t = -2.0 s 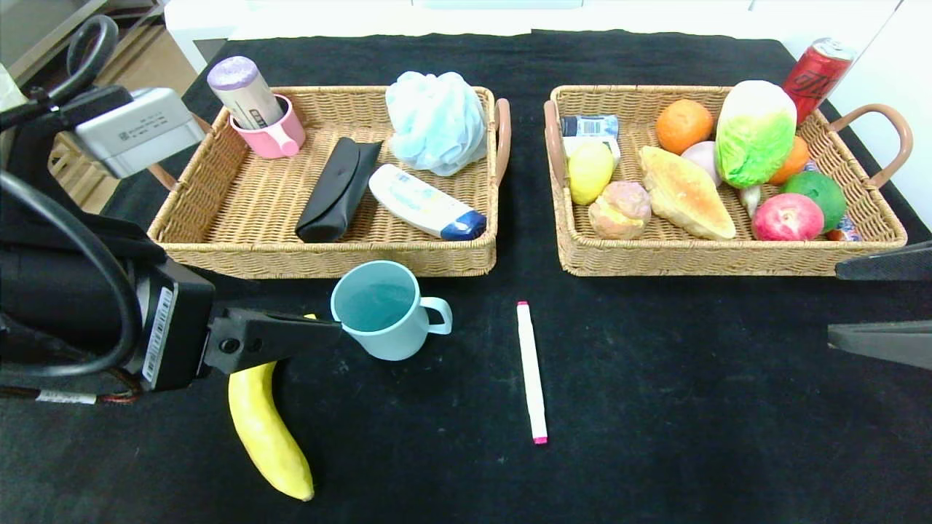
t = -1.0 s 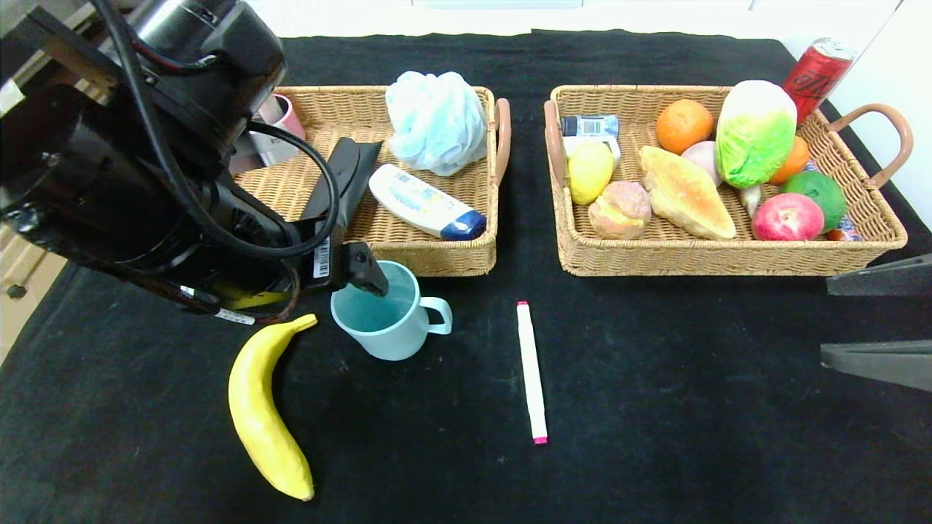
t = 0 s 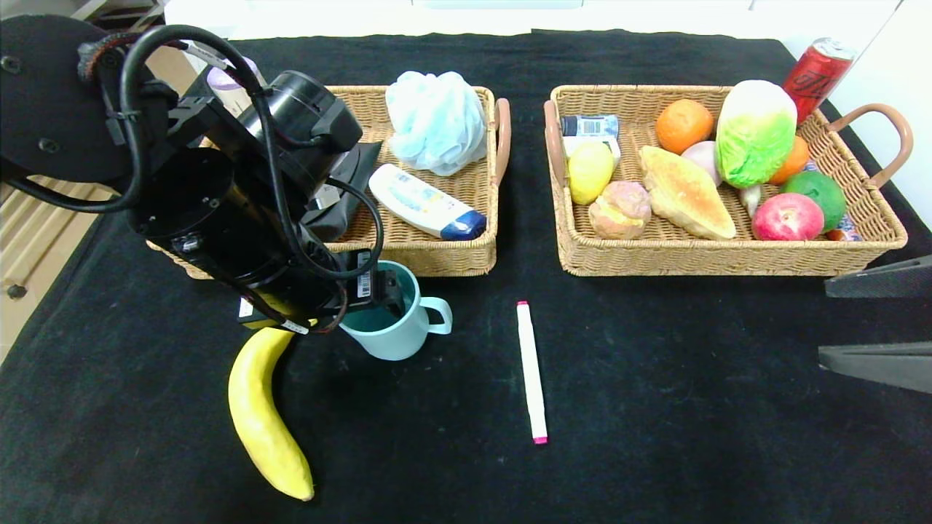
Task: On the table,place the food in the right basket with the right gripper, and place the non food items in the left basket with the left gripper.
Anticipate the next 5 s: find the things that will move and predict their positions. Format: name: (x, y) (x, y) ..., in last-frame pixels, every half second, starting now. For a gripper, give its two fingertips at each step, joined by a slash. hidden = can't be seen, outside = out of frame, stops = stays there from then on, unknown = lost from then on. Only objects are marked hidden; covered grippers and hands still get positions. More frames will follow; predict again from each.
light blue mug: (387, 310) (387, 310) (384, 310) (382, 307) (373, 287) (343, 209) (316, 120) (297, 82) (311, 102) (312, 118) (312, 132)
robot's left gripper: (311, 322)/(399, 305) (326, 319)/(386, 307) (349, 315)/(357, 313) (347, 315)/(355, 313) (337, 299)/(345, 298) (306, 226)/(315, 224) (285, 137)/(292, 134) (269, 88)/(275, 85) (287, 107)/(293, 105) (273, 116)/(301, 107) (257, 119)/(304, 103)

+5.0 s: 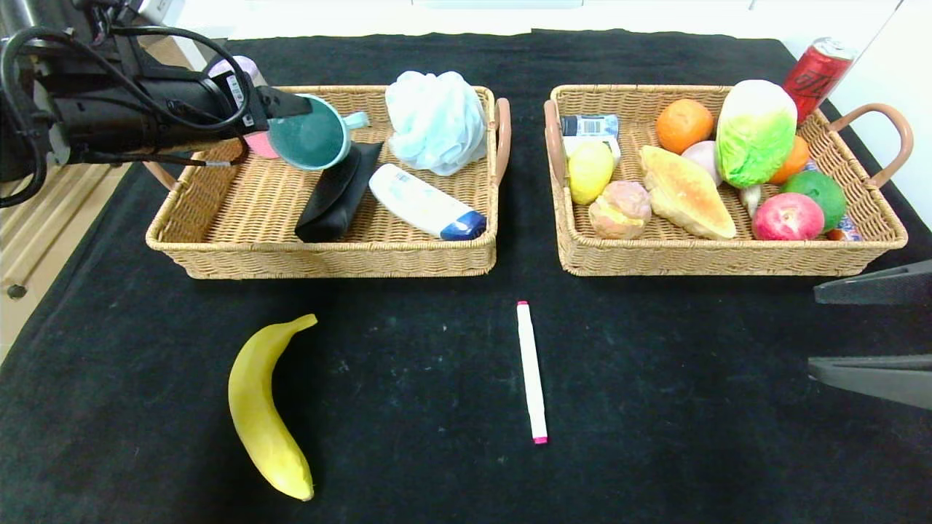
light blue mug: (312, 132) (297, 154) (234, 201) hidden hidden hidden hidden hidden hidden hidden (240, 205)
robot's left gripper: (257, 119)/(304, 103) (230, 127)/(288, 106) (205, 151)/(273, 129) (234, 195)/(311, 177) (310, 231)/(397, 218) (392, 282)/(482, 277) (443, 324)/(532, 329) (464, 336)/(553, 347) (473, 346)/(561, 363) (475, 350)/(562, 370) (477, 354)/(559, 376)

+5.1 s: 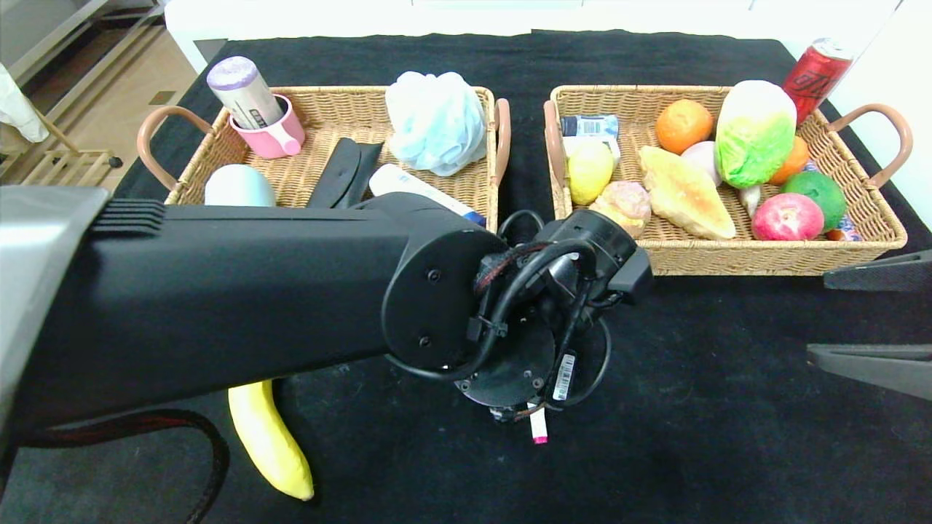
white marker with pink ends: (532, 373) (516, 366) (508, 364) (500, 349) (484, 304) (441, 221) (367, 125) (319, 101) (297, 109) (292, 126) (293, 193)
robot's left gripper: (480, 355)/(555, 375) (512, 364)/(521, 367) (508, 367)/(519, 370) (503, 359)/(515, 362) (481, 312)/(494, 314) (439, 227)/(453, 227) (365, 128)/(377, 127) (317, 107)/(327, 105) (296, 116)/(305, 113) (287, 119)/(302, 115) (273, 122)/(316, 110)

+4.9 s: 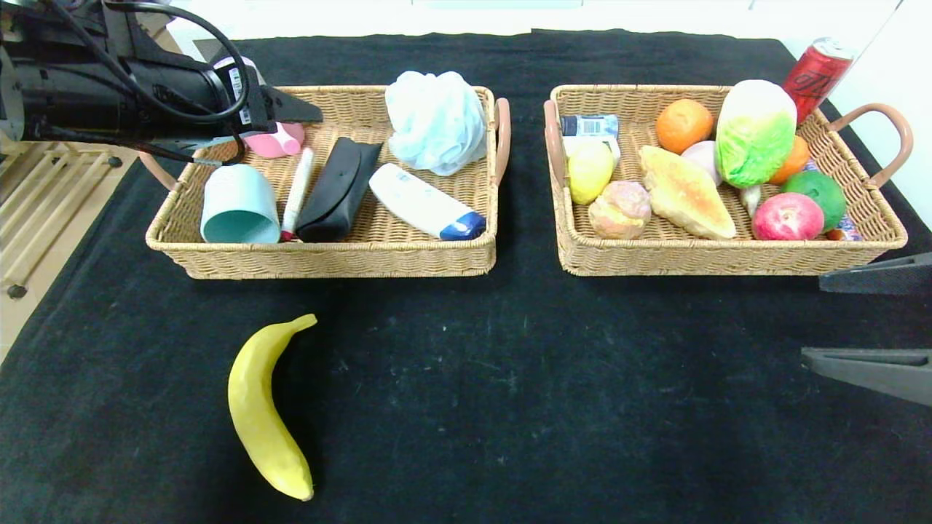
white marker with pink ends: (297, 194) (270, 189) stops
robot's left gripper: (274, 121)/(315, 110) (264, 124)/(318, 109) (225, 141)/(293, 128) (168, 205)/(255, 199) (153, 289)/(246, 288) (167, 357)/(257, 358) (199, 378)/(286, 378) (210, 383)/(295, 382) (218, 383)/(302, 381) (231, 384)/(288, 382) (242, 384)/(272, 383)

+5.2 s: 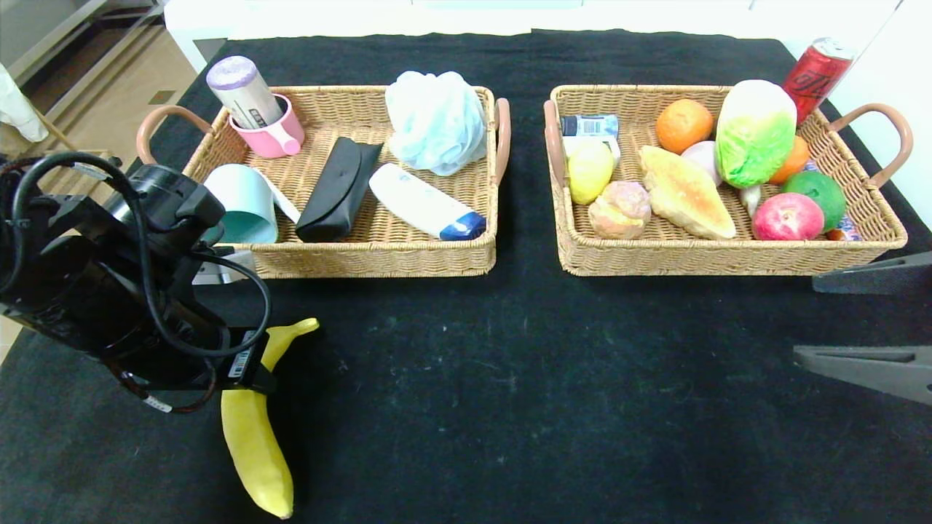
yellow banana: (256, 416) (266, 409) (322, 387) (410, 371) (471, 379) (531, 386) (560, 393) (562, 398) stops
robot's left gripper: (242, 384)/(271, 383) (243, 377)/(272, 376) (295, 352)/(324, 353) (401, 321)/(430, 323) (483, 326)/(512, 330) (535, 338)/(565, 343) (532, 343)/(589, 353) (511, 324)/(591, 336) (417, 291)/(505, 309) (337, 303)/(399, 337) (283, 304)/(343, 348)
robot's right gripper: (799, 349)/(818, 280) (800, 348)/(819, 280) (802, 346)/(821, 278) (803, 344)/(825, 275) (802, 345)/(824, 275) (804, 345)/(825, 275) (807, 344)/(828, 273) (810, 341)/(832, 270) (797, 344)/(821, 277) (745, 305)/(796, 265) (687, 296)/(750, 271)

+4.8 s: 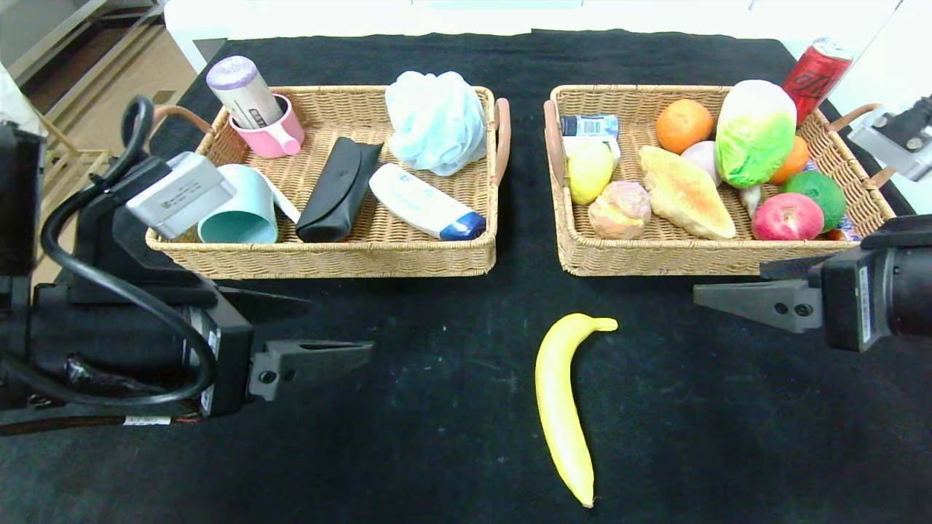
yellow banana: (564, 402) (564, 402) (564, 402) (564, 402) (564, 402) (564, 402) (564, 402) (566, 398) (570, 391) (566, 359) (561, 322)
robot's left gripper: (309, 304)/(368, 344) (254, 293)/(315, 346) (246, 293)/(307, 352) (243, 290)/(305, 349) (245, 291)/(306, 350) (247, 293)/(308, 351) (250, 296)/(311, 354) (254, 298)/(314, 356) stops
robot's right gripper: (705, 290)/(768, 266) (676, 306)/(739, 280) (658, 303)/(723, 272) (576, 347)/(653, 311) (525, 380)/(607, 345) (515, 391)/(597, 360) (517, 396)/(597, 364) (540, 390)/(575, 376) (545, 387)/(573, 376) (525, 403)/(553, 390) (515, 331)/(544, 321)

